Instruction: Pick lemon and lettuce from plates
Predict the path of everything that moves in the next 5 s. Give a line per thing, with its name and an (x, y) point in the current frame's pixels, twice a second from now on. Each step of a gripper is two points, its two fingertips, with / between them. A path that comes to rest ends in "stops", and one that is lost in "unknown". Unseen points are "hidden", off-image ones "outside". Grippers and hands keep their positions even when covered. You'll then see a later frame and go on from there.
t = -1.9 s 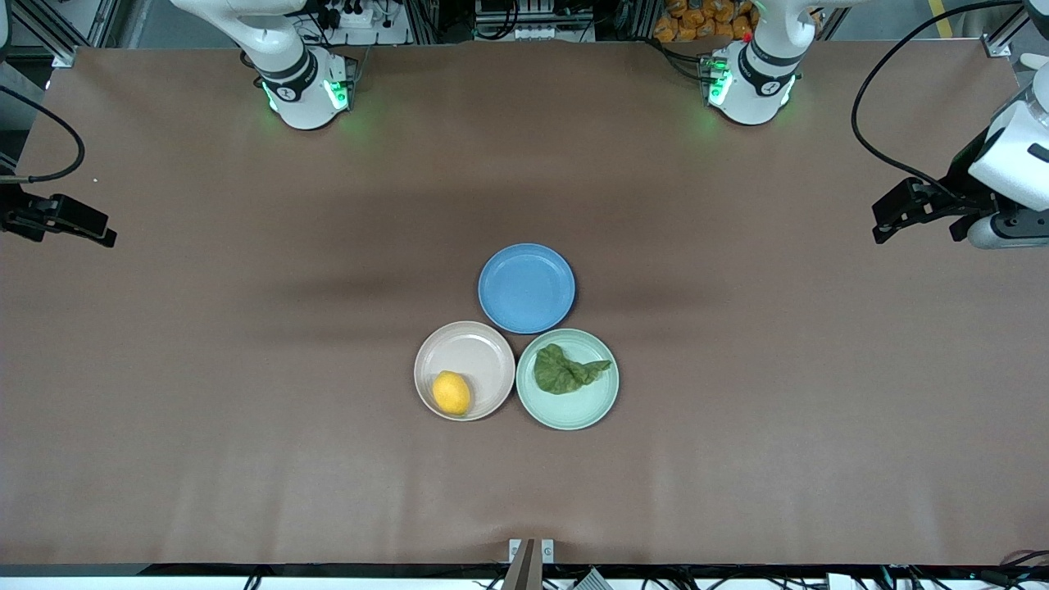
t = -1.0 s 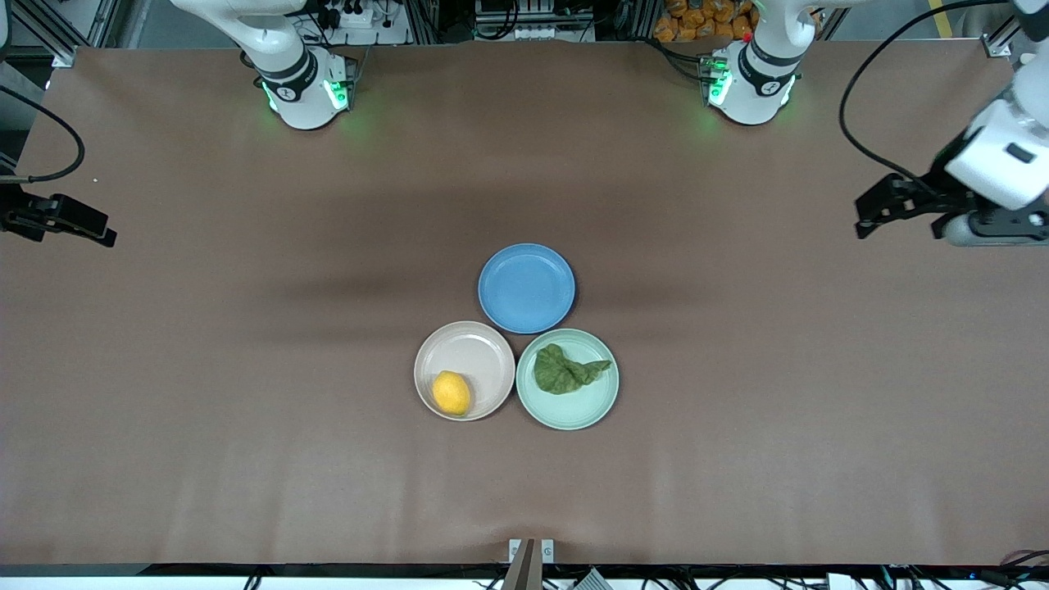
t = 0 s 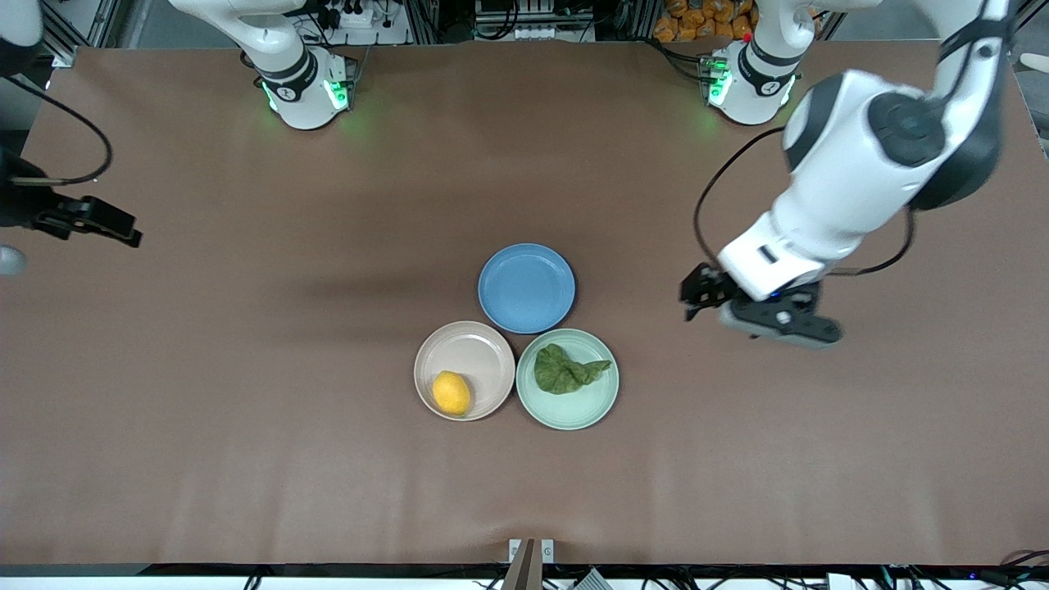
green lettuce leaf: (567, 370) (567, 370) (567, 370) (567, 370) (566, 370) (565, 370) (562, 372) (561, 375) (566, 380) (582, 392) (581, 396)
robot's left gripper: (694, 316)/(754, 331) (616, 346)/(668, 363) (576, 361)/(622, 381) (562, 361)/(604, 381) (561, 360)/(602, 379) (547, 362)/(589, 378) (547, 363)/(588, 379) (556, 372)/(582, 382) (563, 378)/(587, 387) (580, 389)/(598, 396) (585, 392)/(587, 393)
robot's right gripper: (72, 234)/(137, 241) (140, 229)/(204, 238) (191, 247)/(251, 251) (277, 266)/(334, 270) (332, 305)/(385, 309) (384, 326)/(432, 333) (409, 344)/(454, 352) (427, 353)/(470, 360) (428, 370)/(470, 377) (428, 384)/(469, 392) (429, 387)/(470, 395)

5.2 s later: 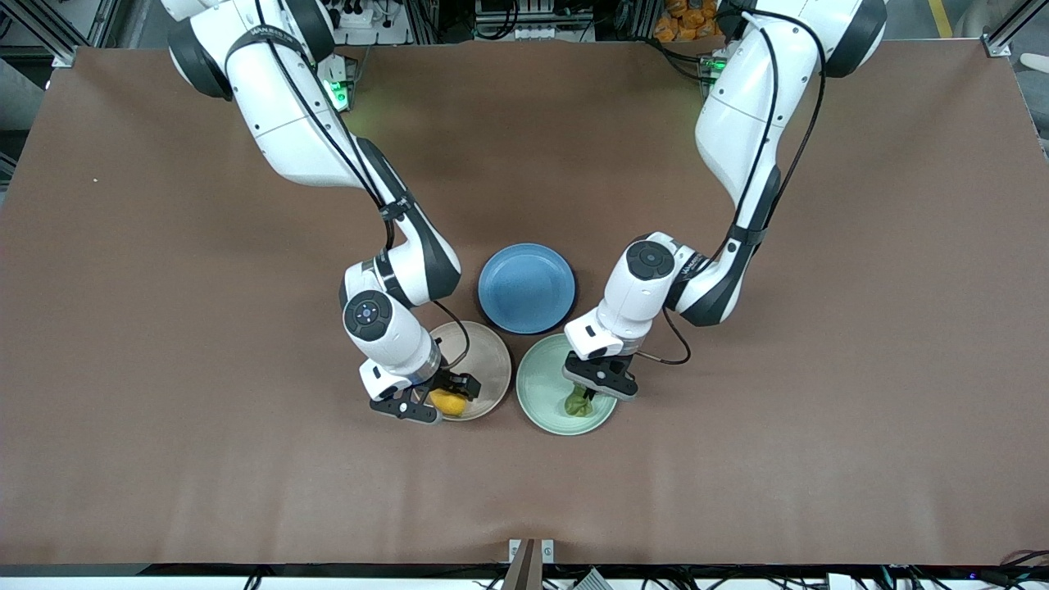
yellow lemon: (448, 397) (448, 397) (448, 397) (444, 397) (439, 398) (412, 398) (355, 397) (297, 396) (256, 392) (233, 387) (209, 381)
green lettuce leaf: (580, 398) (603, 408) (683, 395) (740, 376) (763, 361) (773, 353) (765, 354) (757, 355) stops
robot's left gripper: (586, 395)/(588, 396) (595, 399)/(597, 400) (691, 390)/(694, 390) (771, 354)/(774, 354) (786, 346)/(789, 346) (772, 360)/(776, 360) (767, 368)/(797, 366) (784, 379)/(834, 376) (811, 380)/(865, 376) (848, 363)/(909, 357) (858, 340)/(923, 335)
robot's right gripper: (430, 388)/(470, 396) (433, 389)/(473, 397) (436, 392)/(470, 398) (437, 393)/(468, 398) (431, 392)/(462, 397) (415, 391)/(448, 397) (364, 392)/(398, 396) (298, 390)/(332, 393) (231, 393)/(266, 394) (185, 384)/(218, 384) (189, 372)/(222, 372)

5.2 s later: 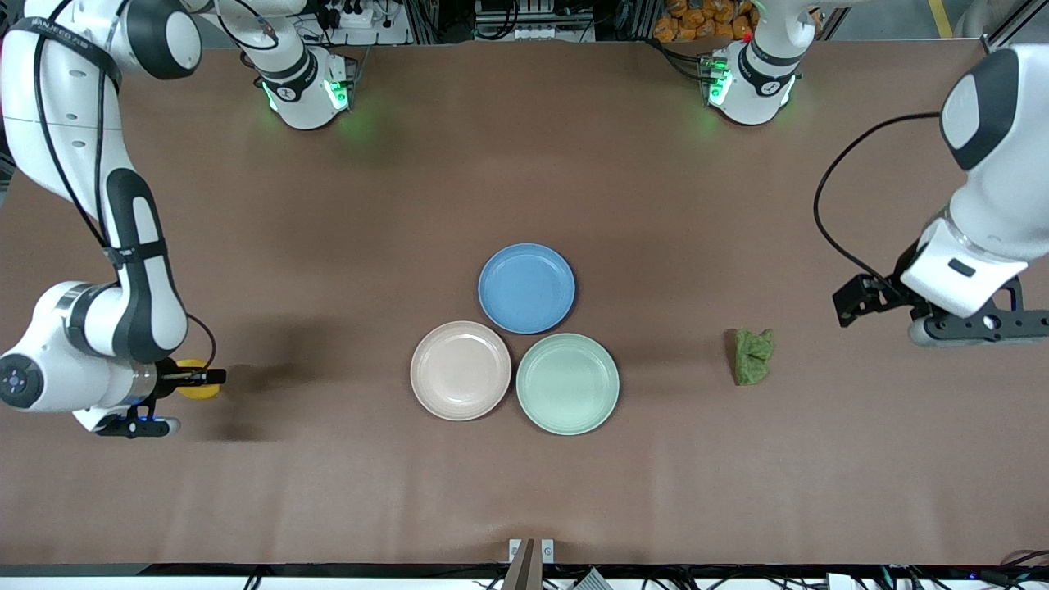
yellow lemon: (198, 379) (202, 365) (211, 357) (218, 356) (223, 354) (226, 351) stops
robot's left gripper: (844, 321)/(910, 318) (847, 282)/(914, 279) (859, 256)/(929, 252) (859, 250)/(929, 246) (862, 244)/(932, 240) stops
robot's right gripper: (189, 375)/(222, 375) (193, 360)/(225, 360) (202, 356)/(234, 356) (210, 354)/(241, 354) (215, 355)/(245, 355) (212, 353)/(251, 354) (204, 352)/(244, 352) (187, 354)/(229, 354) (165, 350)/(209, 353) (127, 329)/(176, 334) (118, 312)/(169, 317)

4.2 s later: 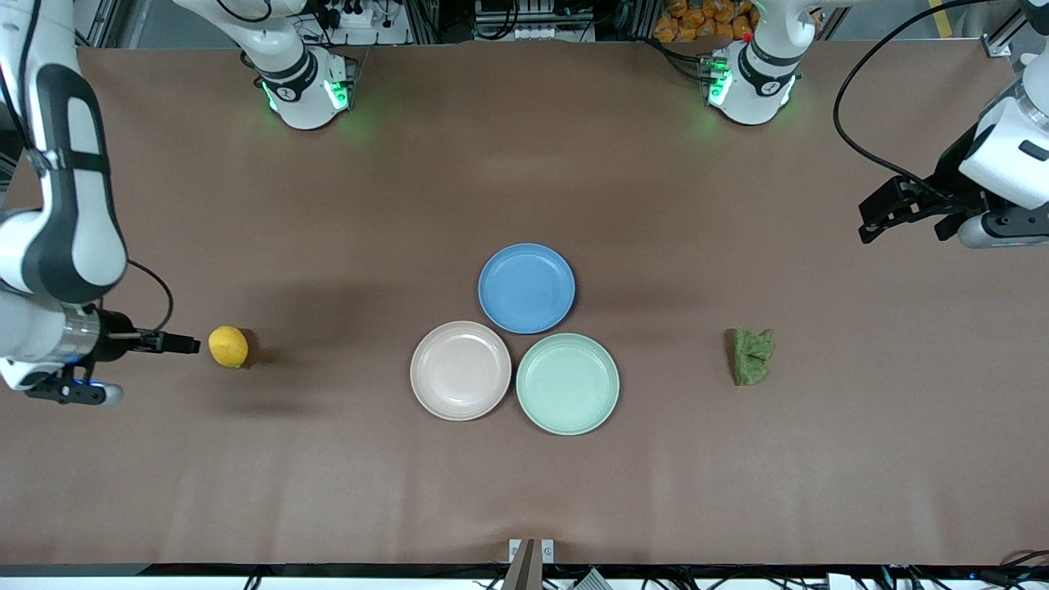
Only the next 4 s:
robot's right gripper: (150, 342)/(196, 347) (117, 318)/(167, 323) (115, 306)/(167, 311) (98, 279)/(152, 283) (77, 248)/(135, 252) (57, 218)/(119, 221) stops

